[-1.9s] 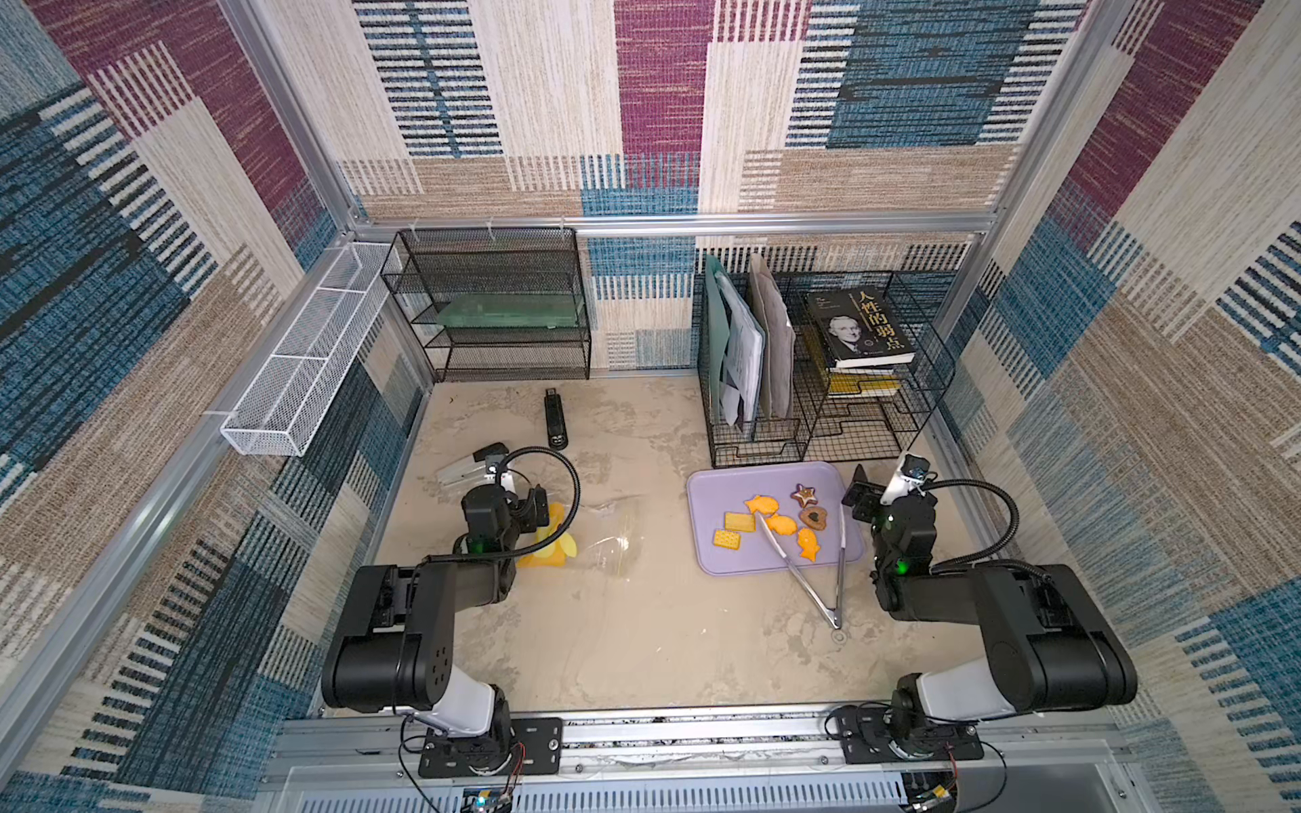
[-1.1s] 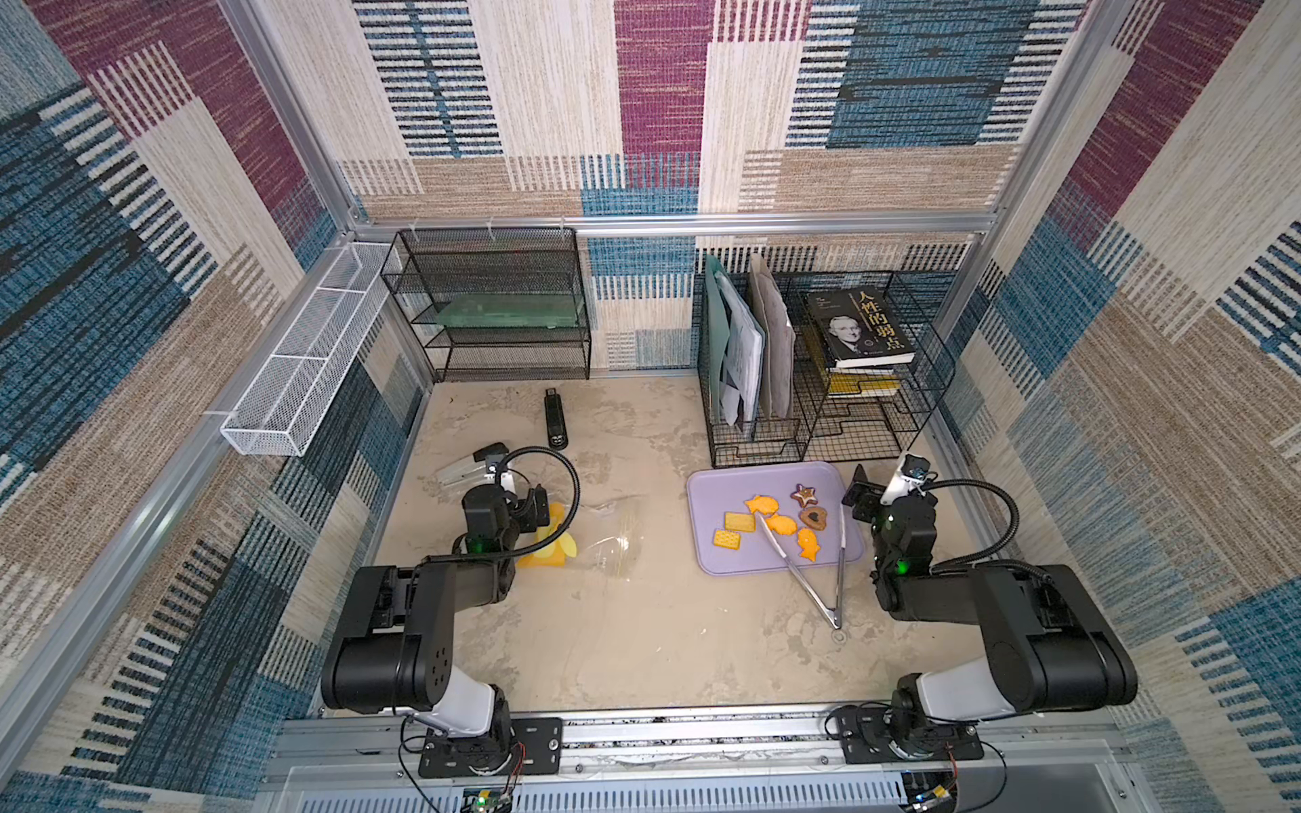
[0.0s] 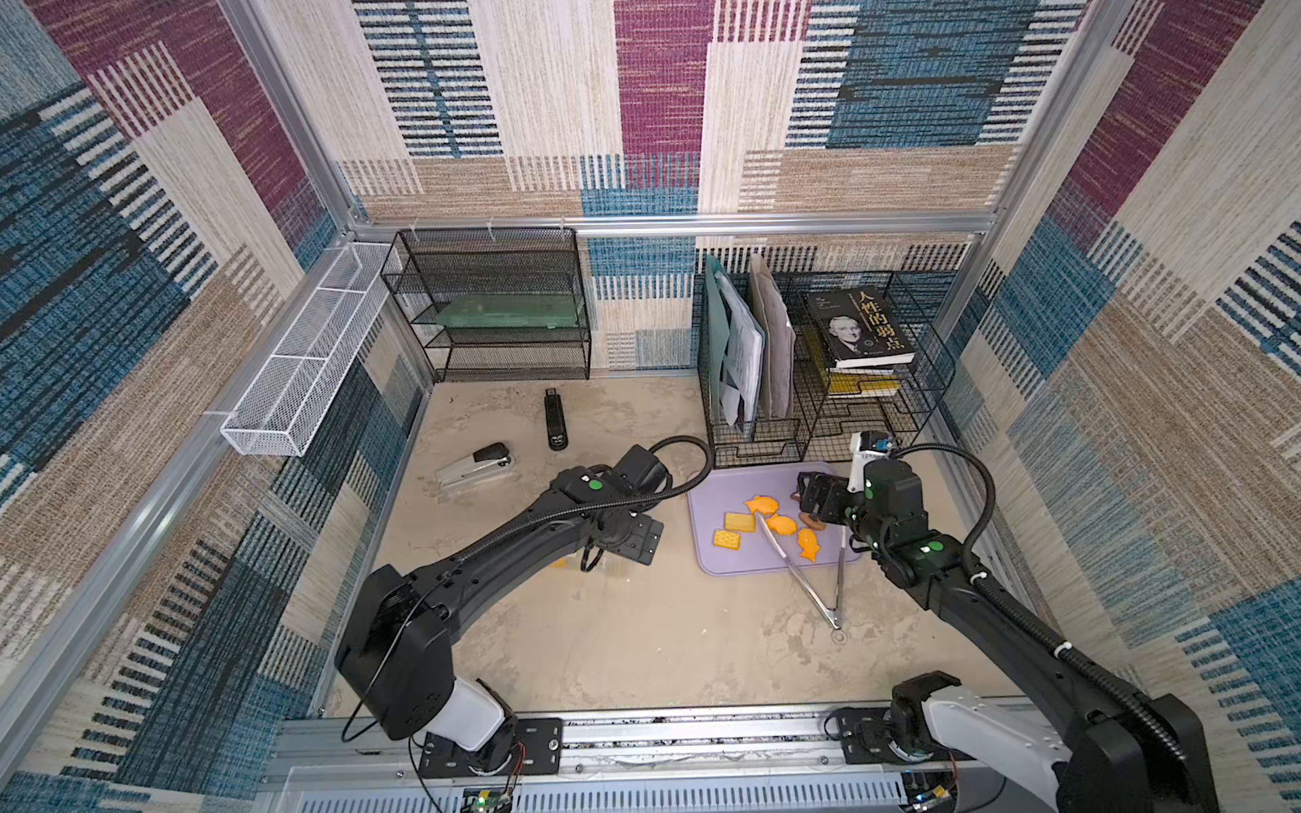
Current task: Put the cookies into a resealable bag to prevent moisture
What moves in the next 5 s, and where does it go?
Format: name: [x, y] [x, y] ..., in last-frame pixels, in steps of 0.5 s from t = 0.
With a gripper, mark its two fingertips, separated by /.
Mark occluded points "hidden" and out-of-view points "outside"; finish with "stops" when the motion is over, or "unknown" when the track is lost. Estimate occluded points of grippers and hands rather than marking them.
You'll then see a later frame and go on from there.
metal tongs: [817, 569] [817, 569] [817, 569] [817, 569] [817, 565] [817, 552] [812, 543] [817, 556] stops
clear resealable bag with yellow print: [577, 535] [583, 539] [586, 541] [590, 540] [592, 539] [593, 539] [594, 538] [597, 537] stops
robot's left gripper: [594, 526]/[644, 544] [600, 529]/[639, 544] [618, 541]/[620, 542] [621, 533]/[622, 533] [621, 530]/[621, 530] [621, 528]/[622, 528] [627, 526]/[627, 526] [630, 522]/[631, 522] [633, 522]/[633, 523] stops
robot's right gripper: [800, 476]/[847, 485] [802, 524]/[851, 534] [790, 568]/[841, 580] [803, 591]/[859, 604] [803, 586]/[856, 601] [809, 574]/[840, 583] [808, 549]/[836, 555] [820, 581]/[851, 583] [824, 591]/[851, 590] [820, 586]/[839, 584] [811, 575]/[827, 573]

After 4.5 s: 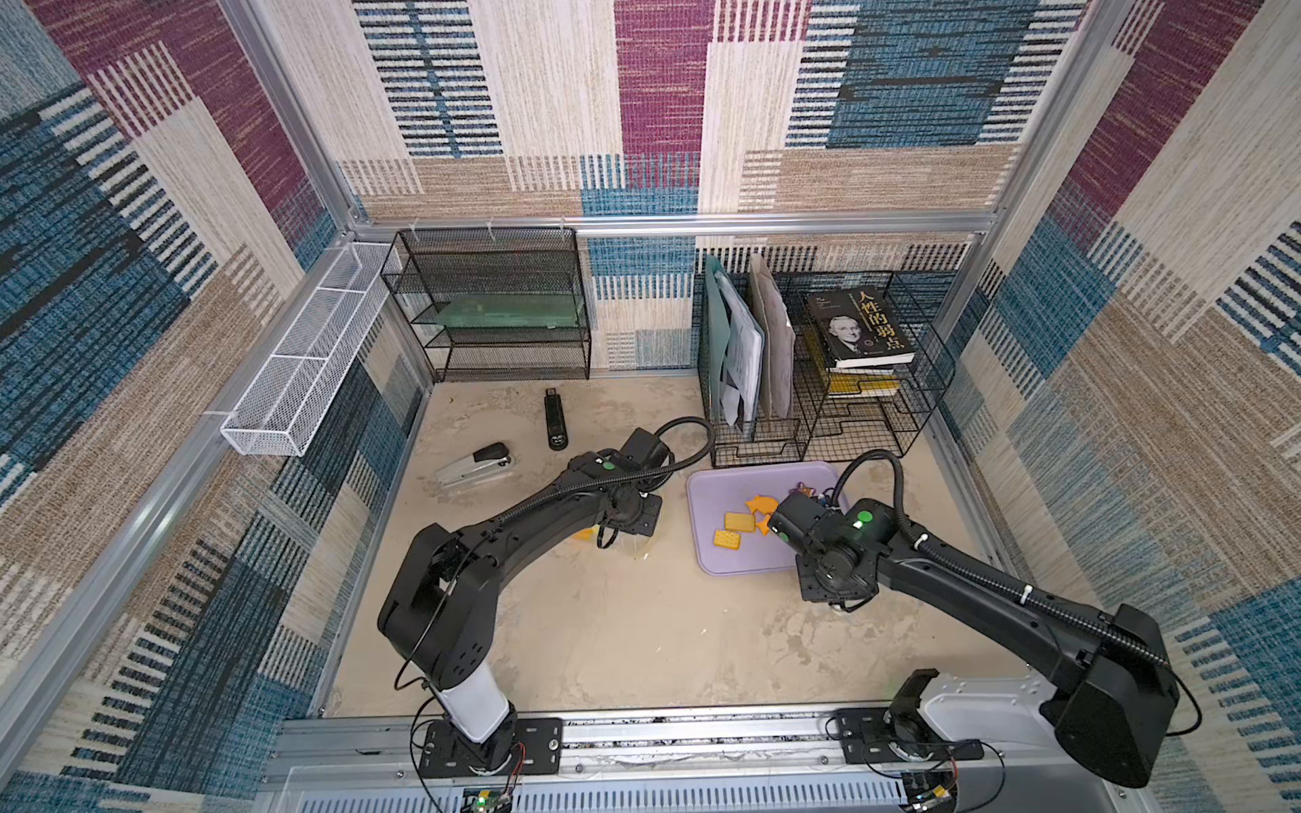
metal tongs: [813, 561] [811, 557] [770, 541] [741, 546] [720, 546] [720, 545] [735, 550] [750, 555] [738, 563] [744, 569] [750, 571]
clear resealable bag with yellow print: [600, 533] [604, 530] [614, 526] [624, 528] [629, 528] [623, 527] [610, 525] [598, 522] stops
orange fish-shaped cookie: hidden [791, 535] [726, 512] [698, 522] [674, 532] [655, 535] [637, 529] [618, 524] stops
robot's left gripper: [635, 519]/[636, 519] [641, 519]/[641, 520] [655, 519]/[655, 520] [665, 522]/[666, 522] [672, 521]/[673, 521] [659, 514]/[660, 514] [633, 502]/[633, 502] [627, 510]/[627, 510] stops
robot's right gripper: [820, 586]/[839, 584] [811, 575]/[827, 573] [773, 564]/[786, 561] [741, 570]/[753, 568] [723, 568]/[734, 566] [723, 553]/[737, 551] [764, 562]/[780, 558] [753, 575]/[779, 571] [735, 583]/[762, 579] [747, 594]/[773, 587] [754, 597]/[781, 589]

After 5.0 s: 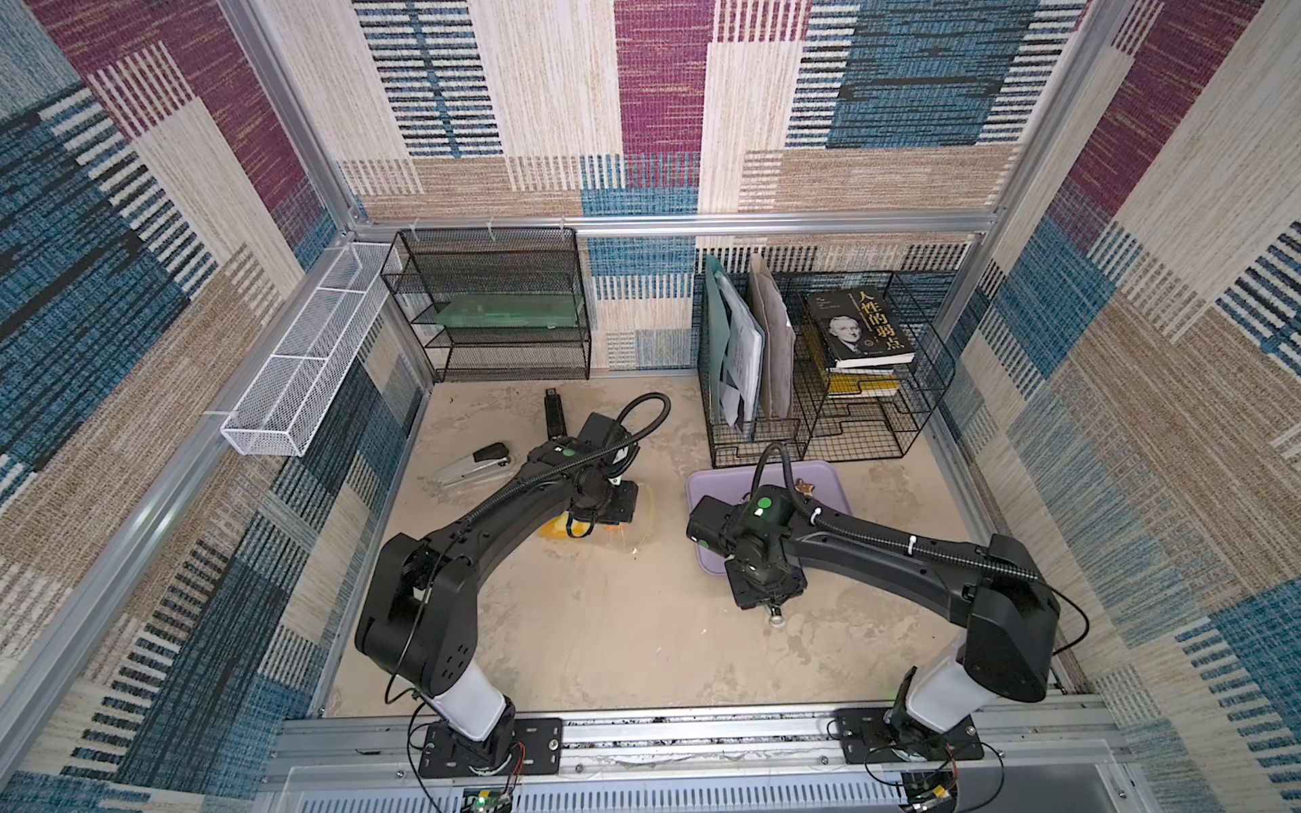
metal tongs: [750, 571] [755, 574] [760, 576] [759, 579] [764, 563] [734, 551] [701, 555] [712, 548] [722, 541] [748, 541] [776, 539]
orange fish-shaped cookie: [610, 530] [611, 530] [612, 530] [612, 530] [613, 530] [626, 530] [636, 528] [632, 527] [628, 525] stops
yellow rectangular cookie: hidden hidden hidden hidden hidden [713, 508] [669, 520] [658, 521] [647, 522] stops
robot's left gripper: [622, 514]/[623, 514] [625, 514]/[625, 514] [628, 514]/[629, 514] [628, 515]/[629, 515] [631, 516]/[631, 516] [650, 517]/[651, 517] [652, 511]/[652, 511] [651, 508]/[652, 508] [645, 503]/[645, 504] stops
robot's right gripper: [754, 597]/[781, 589] [764, 603]/[783, 598] [761, 600]/[787, 592] [766, 603]/[787, 594] [773, 588]/[791, 583] [736, 572]/[753, 567] [705, 576]/[720, 572] [689, 572]/[707, 567] [710, 560]/[728, 554] [762, 554]/[782, 550] [772, 566]/[794, 560]

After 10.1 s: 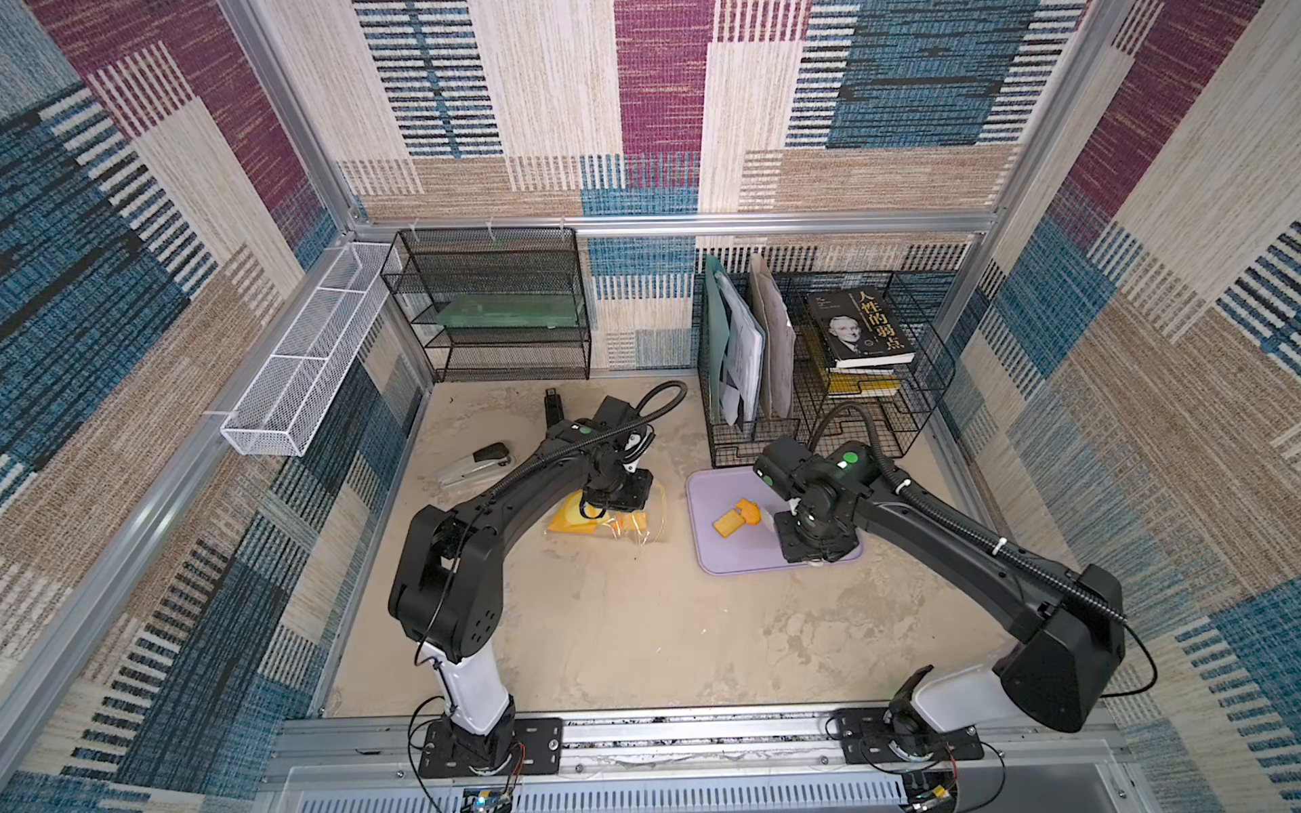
metal tongs: [797, 528] [805, 535] [808, 543] [811, 543] [804, 537] [771, 541] [712, 546] [686, 536] [721, 525] [779, 511] [811, 502]
orange fish-shaped cookie: hidden hidden hidden hidden hidden [739, 501] [670, 513] [640, 521] stops
robot's right gripper: [794, 552]/[820, 548] [803, 562]/[830, 560] [812, 576]/[831, 573] [812, 574]/[834, 570] [804, 558]/[819, 555] [778, 567]/[791, 561] [715, 570]/[726, 563] [687, 557]/[700, 548] [721, 557]/[735, 547] [815, 520]/[835, 518] [812, 513]/[833, 510]

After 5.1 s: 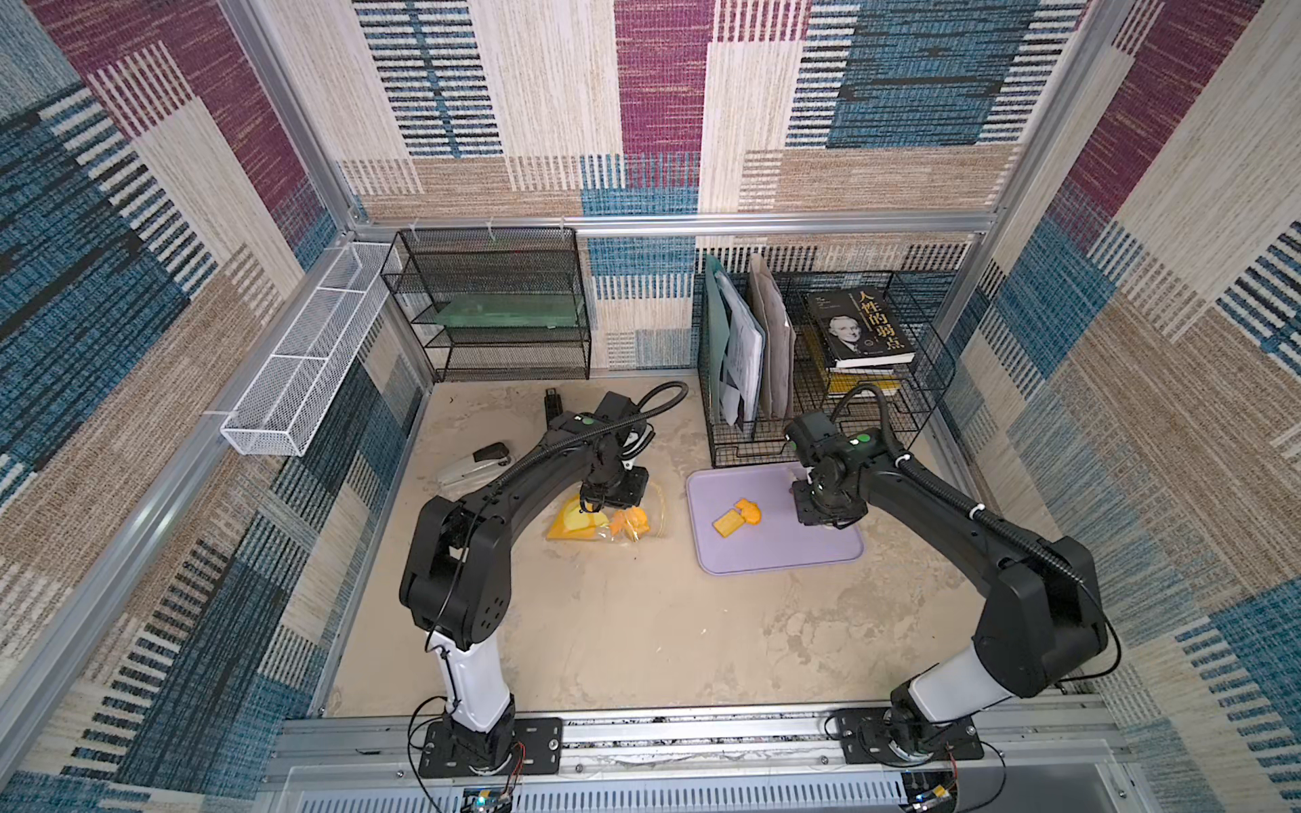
metal tongs: [817, 500] [810, 507] [803, 510] [803, 511] [805, 513] [787, 522] [736, 528] [691, 539] [688, 533] [756, 527] [823, 521]
brown star cookie: hidden [796, 486] [790, 487] [787, 485] [785, 485] [758, 491] [695, 495] [651, 517] [636, 523] stops
robot's right gripper: [812, 515]/[832, 512] [805, 531]/[825, 529] [808, 540]/[831, 537] [804, 538]/[822, 535] [808, 533]/[825, 530] [803, 540]/[819, 537] [738, 548]/[752, 544] [699, 560]/[712, 556] [686, 547]/[701, 542] [744, 532]/[760, 528] [832, 529]/[854, 530]

